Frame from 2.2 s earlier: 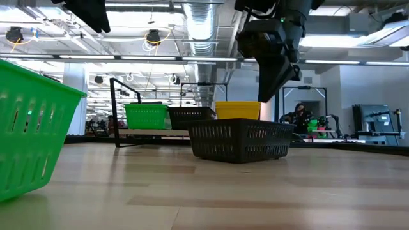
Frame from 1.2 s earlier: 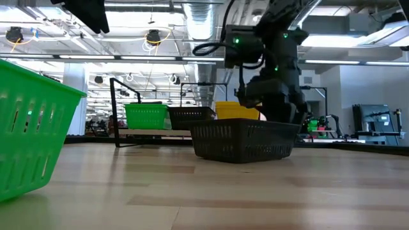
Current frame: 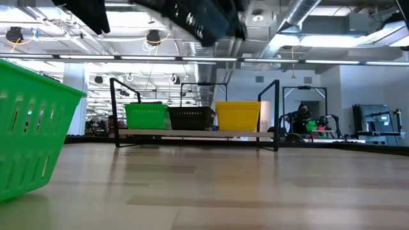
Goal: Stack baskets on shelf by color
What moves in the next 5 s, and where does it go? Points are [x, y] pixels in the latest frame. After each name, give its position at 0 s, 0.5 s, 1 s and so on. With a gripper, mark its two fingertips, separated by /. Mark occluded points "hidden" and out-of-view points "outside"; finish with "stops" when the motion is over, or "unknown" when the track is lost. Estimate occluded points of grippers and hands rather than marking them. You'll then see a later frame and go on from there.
black slotted basket: [190, 10] [215, 9] [206, 46] [194, 83] [194, 86] [210, 93] [193, 78] [194, 75] [192, 77] [192, 90] [199, 93]
robot's right gripper: [205, 58]/[205, 58] [239, 30]/[239, 30] [214, 67]/[214, 67] [203, 98]/[203, 98] [202, 98]/[202, 98] [214, 104]/[214, 104] [199, 88]/[199, 88] [200, 86]/[200, 86] [199, 90]/[199, 90] [198, 102]/[198, 102] [205, 107]/[205, 107]

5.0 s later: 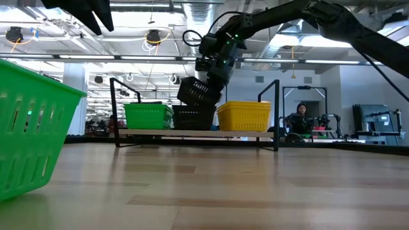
black slotted basket: [199, 93] [201, 93] [203, 93] [203, 93] [202, 92] [202, 92] [203, 96] [202, 105] [200, 105] [198, 109] [197, 113]
robot's right gripper: [205, 107]/[205, 107] [205, 106]/[205, 106] [204, 106]/[204, 106] [204, 106]/[204, 106] [205, 106]/[205, 106] [206, 107]/[206, 107] [203, 106]/[203, 106] [203, 106]/[203, 106] [197, 104]/[197, 103] stops

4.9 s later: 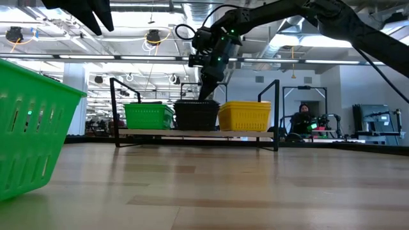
robot's right gripper: [199, 104]/[198, 104] [196, 98]/[197, 98] [196, 98]/[196, 98] [196, 100]/[196, 100] [198, 103]/[198, 103] [196, 103]/[197, 102] [194, 102]/[195, 102] [196, 114]/[197, 114] [192, 91]/[193, 91] [196, 104]/[196, 104] [192, 112]/[192, 112]

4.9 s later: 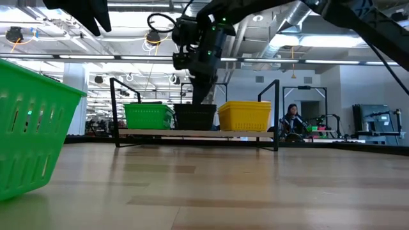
robot's left gripper: [99, 36]/[108, 33] [100, 36]/[109, 32] [100, 36]/[109, 32] [101, 35]/[111, 32] [101, 35]/[111, 32] [101, 35]/[111, 32] [101, 36]/[111, 32] [96, 37]/[105, 34] [70, 85]/[78, 79] [52, 91]/[42, 76] [58, 86]/[48, 70]
robot's right gripper: [191, 112]/[191, 112] [196, 102]/[196, 102] [219, 90]/[219, 90] [223, 110]/[223, 110] [222, 116]/[222, 116] [222, 116]/[222, 116] [218, 113]/[218, 113] [214, 74]/[214, 74] [246, 11]/[246, 11] outside outside

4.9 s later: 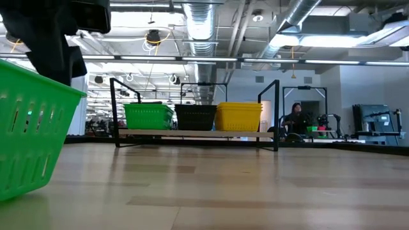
green slotted basket: [19, 128] [19, 128] [17, 128] [16, 128] [15, 128] [15, 128] [93, 43] [158, 39] [161, 46] [158, 64] [160, 81]
robot's left gripper: [65, 85]/[57, 70] outside outside outside outside outside [90, 80]/[90, 80] [135, 39]/[135, 39] [146, 52]/[146, 52] [139, 67]/[139, 67] [149, 86]/[149, 86]
robot's right gripper: outside outside outside outside outside outside outside outside outside outside [337, 10]/[337, 10]

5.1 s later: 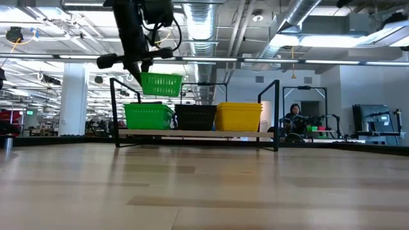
green slotted basket: [161, 84] [155, 88] [152, 92] [152, 94] [153, 102] [158, 100] [157, 100] [155, 111] stops
robot's left gripper: [146, 88]/[146, 88] [138, 92]/[138, 92] [135, 95]/[135, 95] [133, 96]/[133, 96] [137, 106]/[137, 106] [141, 105]/[141, 105] [140, 105]/[140, 105] [138, 104]/[143, 105] [136, 105]/[144, 105] [136, 73]/[143, 71] [135, 43]/[139, 41]
robot's right gripper: [339, 9]/[339, 9] [347, 8]/[347, 8] [347, 7]/[347, 7] [346, 7]/[346, 7] [346, 8]/[346, 8] [346, 12]/[346, 12] [346, 12]/[346, 12] [346, 12]/[346, 12] [346, 12]/[346, 12] [344, 10]/[344, 10] [333, 1]/[333, 1]

